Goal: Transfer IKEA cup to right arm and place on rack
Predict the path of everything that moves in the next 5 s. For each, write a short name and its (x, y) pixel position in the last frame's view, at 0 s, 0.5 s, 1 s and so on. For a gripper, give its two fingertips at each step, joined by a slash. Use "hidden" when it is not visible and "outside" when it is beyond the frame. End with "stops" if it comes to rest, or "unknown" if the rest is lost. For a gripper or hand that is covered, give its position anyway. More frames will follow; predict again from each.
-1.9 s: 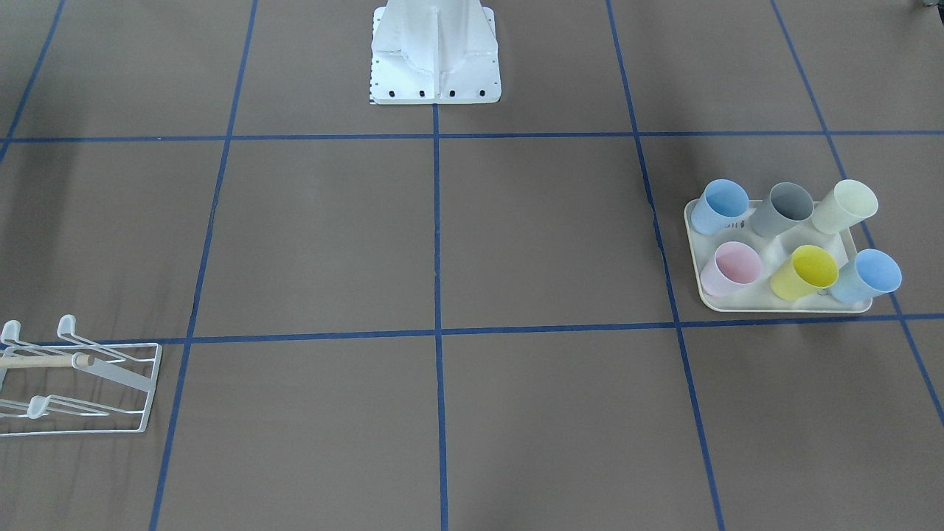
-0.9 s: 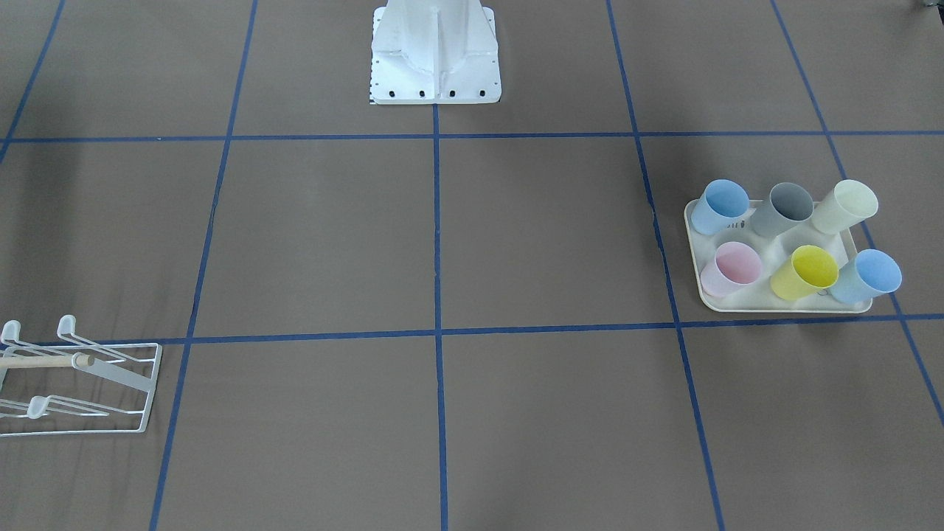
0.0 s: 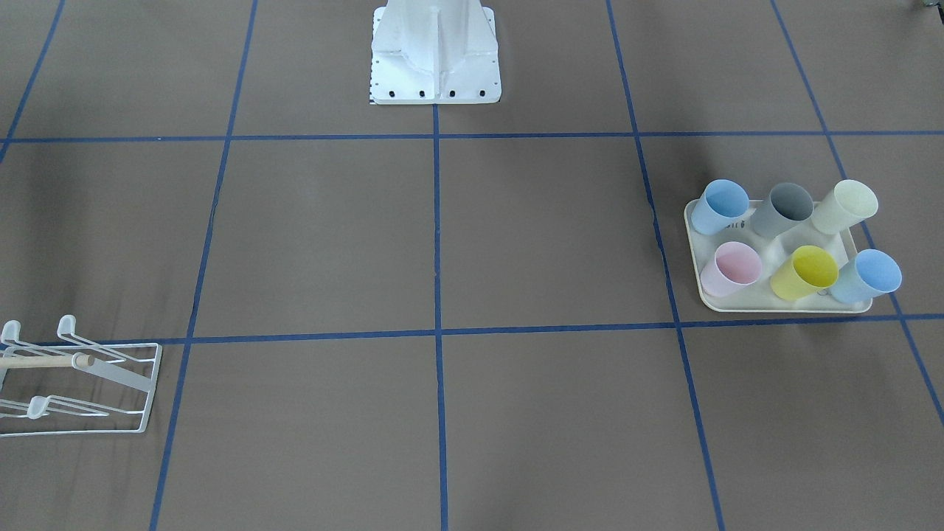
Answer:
robot's left gripper: outside (936, 262)/(887, 255) (910, 266)/(868, 259) (897, 269)/(872, 265) (889, 271)/(868, 267) (873, 269)/(870, 268) (881, 266)/(880, 266) outside outside outside (904, 302)/(904, 303)
robot's right gripper: outside outside outside outside outside outside outside outside outside outside (114, 297)/(36, 298)

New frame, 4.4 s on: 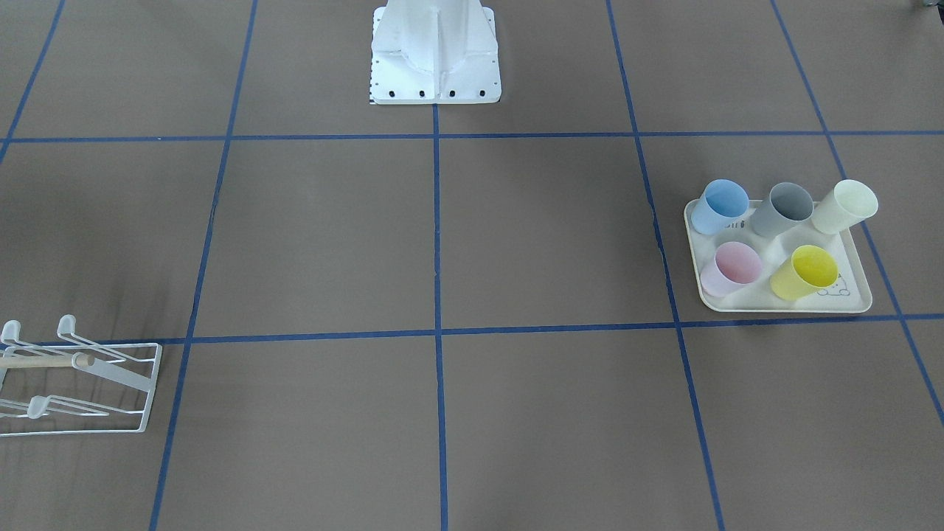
light blue cup: hidden hidden hidden (685, 277) (633, 250) (582, 224) (539, 197) (505, 182) (479, 180) (469, 174) (459, 168)
robot's left gripper: outside (924, 303)/(923, 303) (769, 288)/(769, 288) (682, 266)/(683, 266) (600, 224)/(601, 224) (564, 213)/(565, 214) (531, 189)/(533, 189) (485, 174)/(486, 174) (470, 173)/(472, 173) (454, 163)/(455, 164) (449, 159)/(450, 159)
robot's right gripper: outside (91, 297)/(10, 298) (249, 260)/(187, 267) (372, 211)/(323, 231) (419, 172)/(384, 208) (437, 155)/(414, 197) (449, 150)/(426, 194) (454, 153)/(430, 195) (456, 152)/(432, 194) (457, 155)/(433, 197) (456, 160)/(433, 200)

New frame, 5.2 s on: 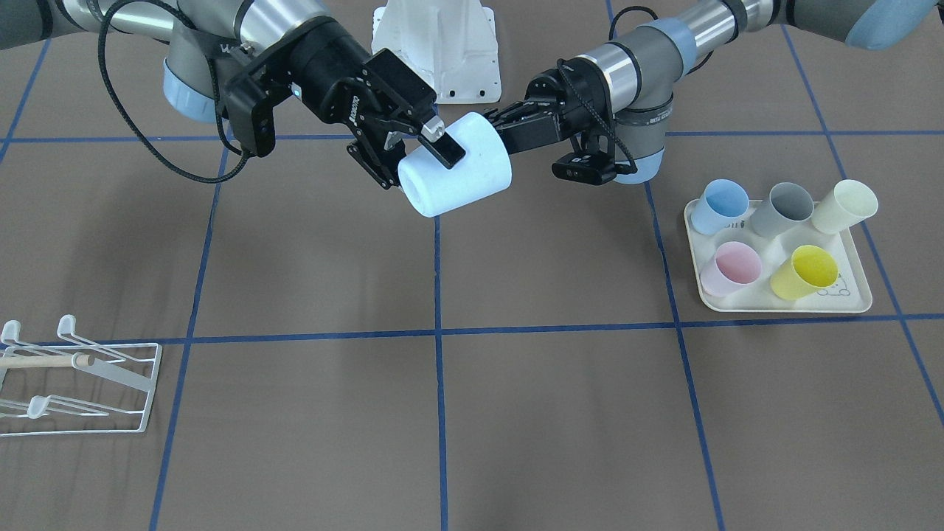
light blue cup: (456, 165) (454, 163) (453, 161) (388, 190) (317, 222) (221, 257) (62, 299) hidden hidden hidden hidden
robot's left gripper: (449, 158)/(449, 158) (446, 157)/(447, 157) (445, 156)/(446, 156) (437, 152)/(470, 156) (444, 147)/(486, 145) (449, 153)/(484, 135) (460, 192)/(467, 159) (529, 220)/(516, 183) (691, 251)/(668, 217) (804, 266)/(768, 237) (822, 272)/(783, 246)
robot's right gripper: (457, 163)/(434, 201) (460, 163)/(437, 201) (461, 171)/(441, 203) (459, 175)/(441, 204) (403, 205)/(390, 234) (197, 282)/(196, 299) (52, 320)/(37, 330) outside outside outside outside

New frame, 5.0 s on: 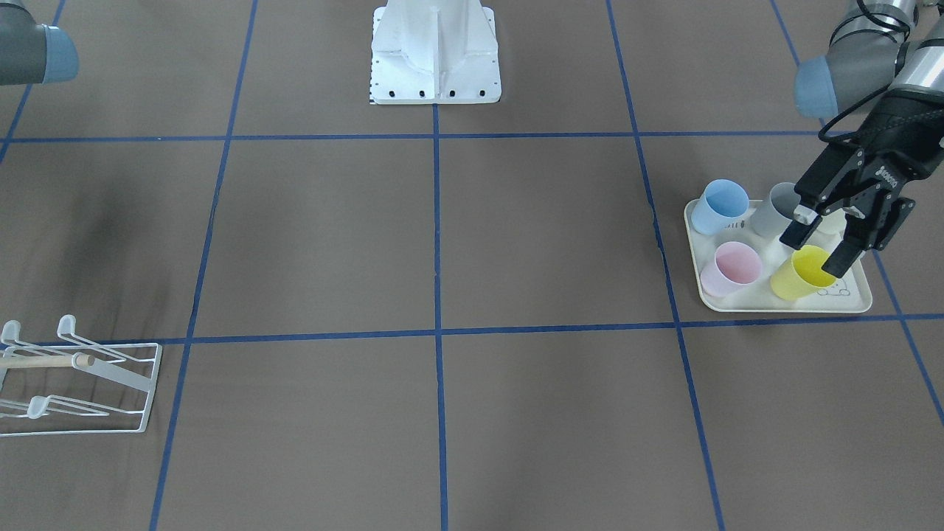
robot's left gripper: (822, 272)/(783, 246) (823, 273)/(784, 248) (825, 273)/(786, 249) (825, 274)/(786, 250) (825, 273)/(787, 249) (825, 271)/(786, 247) (825, 270)/(786, 246) (825, 270)/(786, 246) (826, 271)/(787, 247) (860, 271)/(808, 251) (885, 260)/(824, 245)
robot's right gripper: outside outside outside outside outside outside outside outside outside (1, 295)/outside (98, 271)/(38, 280)

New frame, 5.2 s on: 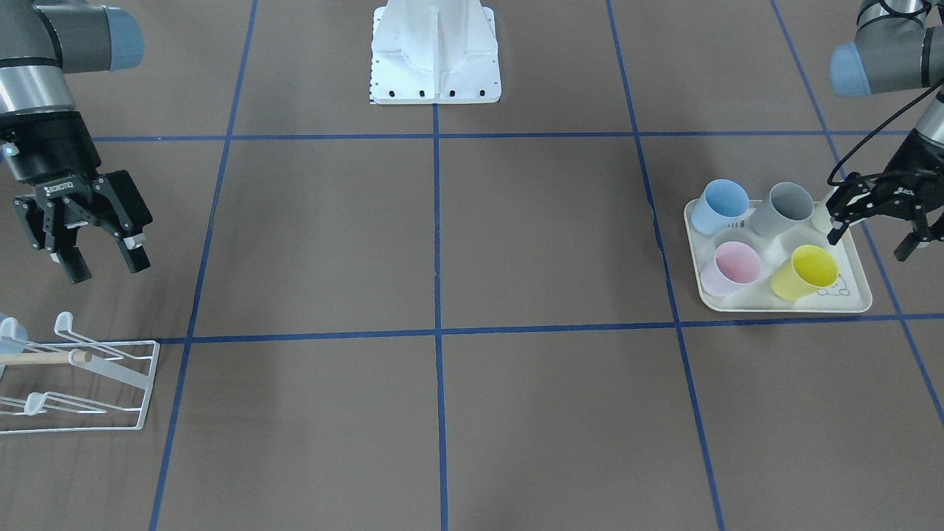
yellow cup: (804, 273) (804, 273) (804, 273) (804, 273) (804, 273) (801, 271) (812, 274) (844, 285) (877, 296) (846, 289) (788, 274)
robot's left gripper: (888, 257)/(826, 243) (878, 258)/(819, 244) (863, 274)/(807, 259) (848, 276)/(800, 264) (833, 276)/(796, 267) (820, 277)/(803, 272) (828, 277)/(826, 276) (873, 274)/(871, 273) (905, 288)/(904, 288) (891, 307)/(889, 307) (806, 296)/(805, 296)
robot's right gripper: (137, 271)/(81, 281) (181, 267)/(129, 279) (186, 265)/(136, 278) (186, 266)/(136, 278) (186, 265)/(136, 277) (186, 263)/(136, 276) (186, 260)/(135, 274) (186, 259)/(136, 273) (207, 251)/(157, 268) (244, 237)/(201, 258) (290, 213)/(253, 239)

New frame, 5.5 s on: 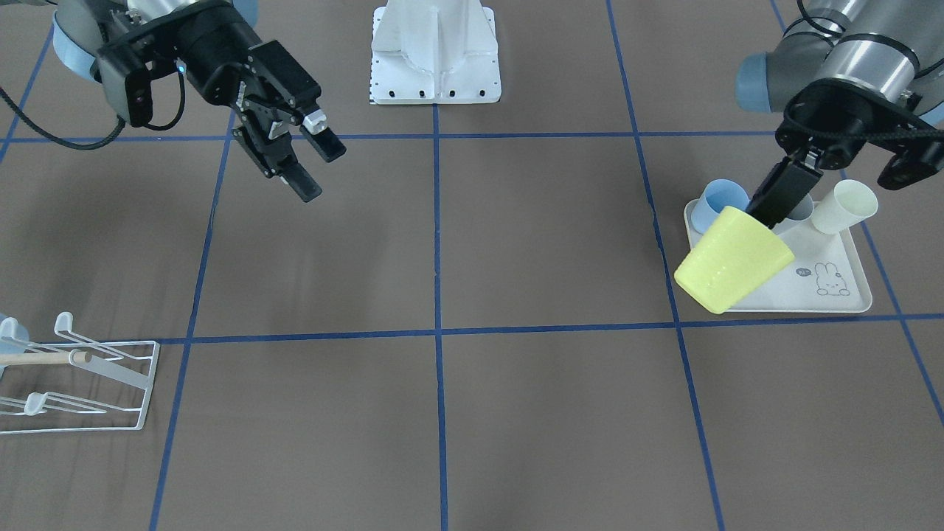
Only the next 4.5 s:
yellow cup: (733, 260) (643, 219) (564, 187) (518, 185) (473, 184) (442, 177) (422, 165) (410, 157) (406, 151) (402, 146)
robot's left gripper: (725, 255)/(726, 255) (614, 218)/(615, 218) (540, 189)/(541, 189) (481, 199)/(483, 198) (461, 193)/(462, 193) (435, 179)/(435, 179) (419, 170)/(420, 169) (408, 161)/(409, 161) (405, 155)/(405, 155) (404, 152)/(404, 152)
robot's right gripper: (341, 158)/(318, 195) (381, 117)/(364, 162) (389, 104)/(378, 151) (412, 123)/(398, 166) (409, 143)/(394, 182) (408, 148)/(393, 186) stops

